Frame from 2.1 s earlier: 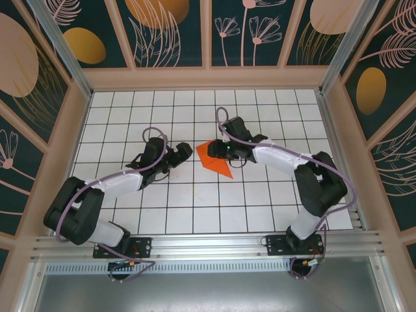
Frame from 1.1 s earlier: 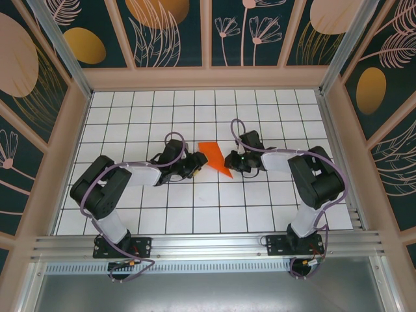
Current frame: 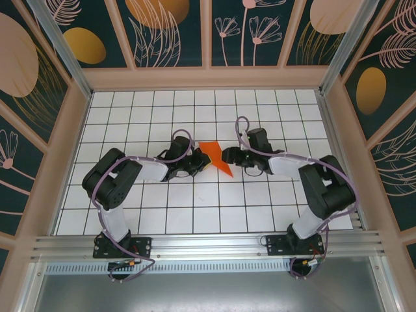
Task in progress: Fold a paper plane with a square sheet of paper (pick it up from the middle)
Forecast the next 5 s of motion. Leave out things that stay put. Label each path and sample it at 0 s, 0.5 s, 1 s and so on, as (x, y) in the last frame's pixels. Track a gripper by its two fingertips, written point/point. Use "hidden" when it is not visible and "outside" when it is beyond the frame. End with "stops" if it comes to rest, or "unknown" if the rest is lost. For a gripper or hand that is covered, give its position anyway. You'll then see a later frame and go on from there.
orange folded paper: (213, 157) (213, 157) (213, 156) (213, 155) (210, 156) (207, 156) (205, 158) stops
robot's left gripper: (210, 162)/(211, 161) (211, 160)/(211, 160) (211, 160)/(212, 160) (211, 160)/(212, 160) (210, 161)/(212, 159) (196, 146)/(200, 141) (192, 158)/(196, 153) (198, 158)/(201, 155) (203, 161)/(205, 158) stops
robot's right gripper: (222, 156)/(231, 158) (218, 167)/(227, 161) (216, 167)/(223, 161) (216, 167)/(221, 162) (215, 164)/(216, 163) (212, 166)/(213, 166) (209, 162)/(210, 162) (210, 162)/(210, 162) (211, 165)/(212, 165) stops

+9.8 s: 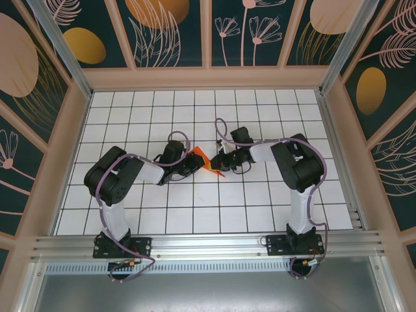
robot's right gripper: (209, 168)/(210, 168) (208, 162)/(211, 163) (211, 167)/(214, 166) (211, 172)/(213, 171) (212, 171)/(212, 171) (210, 173)/(210, 173) (210, 173)/(210, 173) (210, 172)/(211, 172) (213, 171)/(214, 171) (215, 171)/(216, 171) (210, 177)/(211, 177)

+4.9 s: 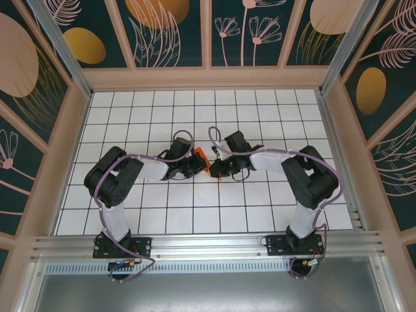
robot's left gripper: (205, 166)/(206, 166) (205, 166)/(206, 166) (206, 166)/(207, 165) (206, 166)/(207, 165) (205, 160)/(208, 159) (200, 156)/(203, 155) (198, 157)/(201, 156) (197, 156)/(200, 155) (187, 150)/(190, 149) (179, 148)/(183, 147) (192, 147)/(194, 147)

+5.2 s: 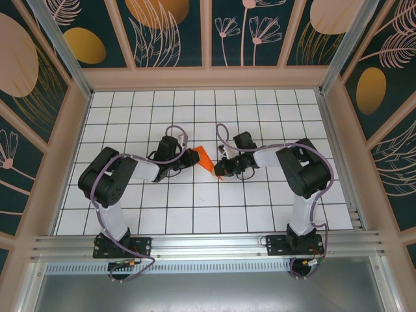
orange folded paper: (203, 160) (204, 159) (205, 160) (205, 159) (206, 159) (206, 158) (204, 157) (204, 157) (204, 157) (206, 156) (215, 151)
robot's left gripper: (198, 157)/(200, 156) (198, 157)/(199, 156) (198, 157)/(199, 156) (199, 156)/(200, 155) (199, 155)/(200, 155) (199, 155)/(200, 154) (193, 151)/(202, 147) (199, 151)/(211, 145) (196, 157)/(205, 154) (196, 157)/(197, 157) (212, 146)/(212, 145)
robot's right gripper: (214, 174)/(214, 174) (212, 171)/(213, 171) (206, 167)/(206, 167) (213, 173)/(213, 173) (215, 177)/(215, 177) (220, 183)/(221, 183) (227, 161)/(233, 161) (237, 155)/(249, 157) (238, 154)/(250, 156) (238, 154)/(250, 157) (238, 149)/(248, 151)

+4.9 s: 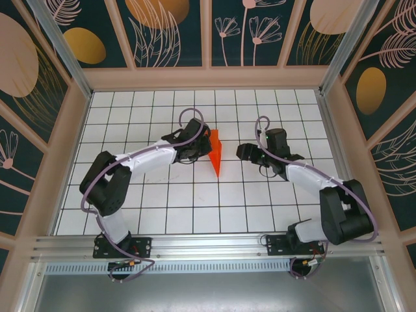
orange folded paper: (214, 150) (217, 156) (221, 161) (224, 166) (223, 166) (223, 166) (222, 166) (223, 167) (226, 165) (230, 161) (229, 161)
robot's left gripper: (206, 148)/(207, 148) (220, 155)/(220, 155) (218, 162)/(218, 161) (216, 165)/(216, 165) (215, 165)/(215, 165) (215, 165)/(215, 165) (216, 165)/(216, 165) (216, 166)/(217, 166) (210, 164)/(218, 161) (186, 158)/(200, 151) (176, 159)/(195, 149)
robot's right gripper: (238, 151)/(249, 153) (232, 155)/(237, 157) (225, 161)/(230, 163) (224, 163)/(232, 164) (224, 165)/(234, 167) (221, 168)/(231, 170) (217, 174)/(227, 175) (221, 173)/(226, 174) (227, 171)/(228, 171) (231, 167)/(234, 167) (230, 168)/(233, 168)

